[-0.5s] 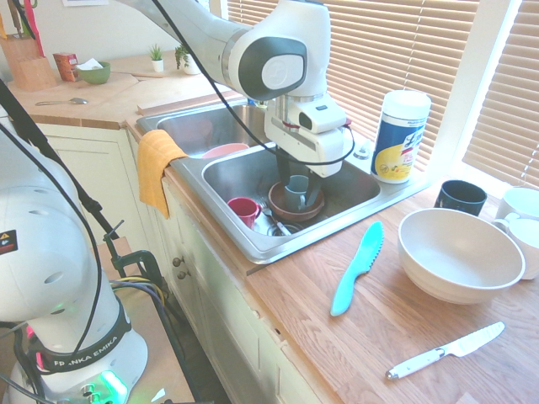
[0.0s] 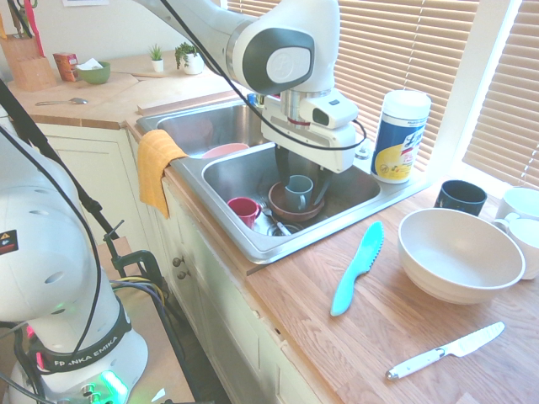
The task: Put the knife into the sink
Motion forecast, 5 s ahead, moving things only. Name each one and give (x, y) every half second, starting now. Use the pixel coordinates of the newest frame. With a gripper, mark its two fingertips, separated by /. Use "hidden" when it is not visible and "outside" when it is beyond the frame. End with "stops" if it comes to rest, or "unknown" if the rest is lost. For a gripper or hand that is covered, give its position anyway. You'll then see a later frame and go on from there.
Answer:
turquoise plastic knife: (358, 268) (358, 268) (358, 268) (358, 268) (358, 268) (358, 268) (357, 270) (357, 267) (361, 244) (358, 209) (331, 164)
gripper: (318, 202)/(289, 186) (337, 240)/(294, 228) (358, 278)/(314, 265) (369, 283)/(327, 267) (372, 283)/(330, 267) (369, 279)/(338, 267) (361, 279)/(350, 274) (357, 281)/(350, 278) (359, 257)/(352, 254) (365, 222)/(358, 219) (326, 161)/(322, 158)

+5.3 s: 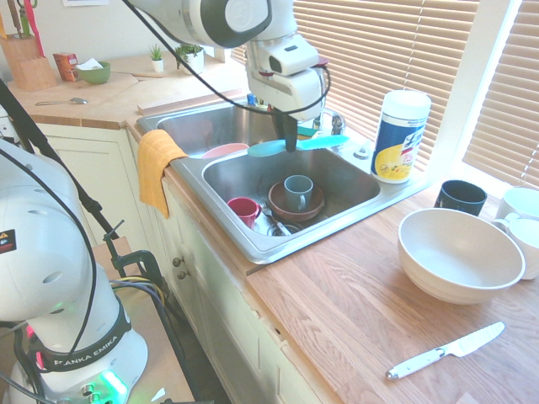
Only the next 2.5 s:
turquoise plastic knife: (298, 146) (297, 180) (297, 214) hidden hidden hidden
gripper: (292, 150)/(289, 147) (271, 182)/(269, 179) (290, 222)/(287, 219) (293, 242)/(290, 239) (288, 245)/(286, 242) (291, 249)/(283, 240)

